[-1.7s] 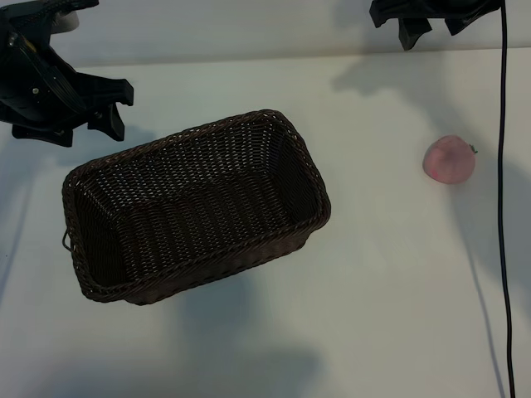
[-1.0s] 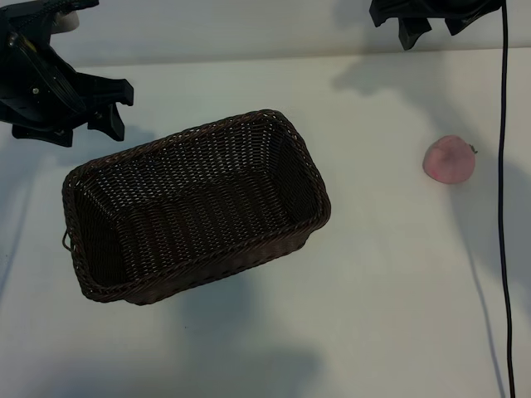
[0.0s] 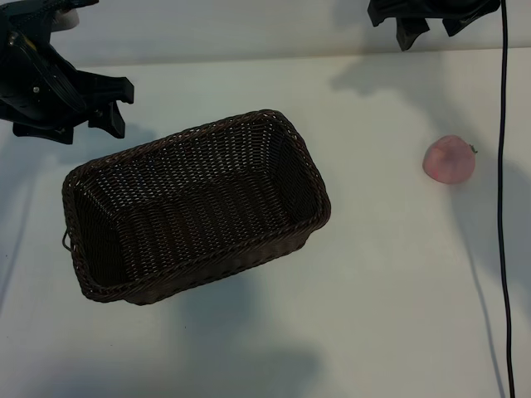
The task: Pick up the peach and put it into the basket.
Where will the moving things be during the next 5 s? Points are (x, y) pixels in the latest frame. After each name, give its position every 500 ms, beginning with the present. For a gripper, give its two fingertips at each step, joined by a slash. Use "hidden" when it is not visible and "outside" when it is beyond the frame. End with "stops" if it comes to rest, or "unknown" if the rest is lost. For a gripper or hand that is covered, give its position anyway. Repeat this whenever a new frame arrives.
dark brown wicker basket: (197, 206) (197, 206) (197, 206) (197, 206) (197, 206) (214, 210) (232, 200) (237, 167) (246, 145) (254, 152) (260, 158)
robot's left gripper: (77, 135)/(120, 130) (59, 154)/(104, 149) (15, 235)/(64, 222) (55, 245)/(97, 232) (80, 243)/(95, 238) (107, 236)/(115, 234) (125, 214)/(131, 211) (123, 161)/(129, 159) (157, 152)/(163, 150) (159, 158)/(175, 152) (124, 131)/(166, 119)

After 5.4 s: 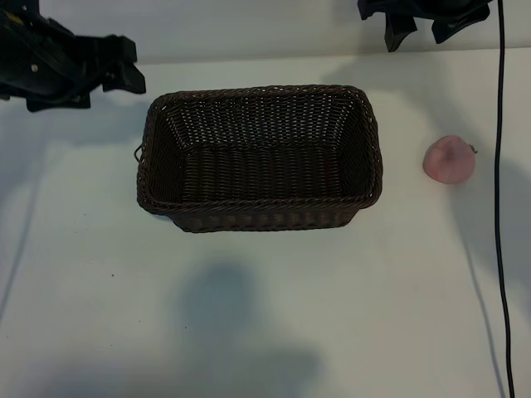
pink peach: (450, 160) (450, 160) (450, 161) (455, 160) (470, 137) (418, 108) (326, 135) (300, 174) (300, 182) stops
robot's left gripper: (96, 96)/(141, 84) (97, 86)/(139, 75) stops
robot's right gripper: (392, 44)/(433, 38) (422, 120)/(461, 115) (434, 143)/(470, 143) (453, 159)/(461, 159) (477, 119)/(480, 119) (419, 84)/(422, 84) (316, 124)/(319, 123) (293, 167)/(304, 163) (282, 135)/(317, 122) (305, 106)/(341, 96) (317, 94)/(352, 84)

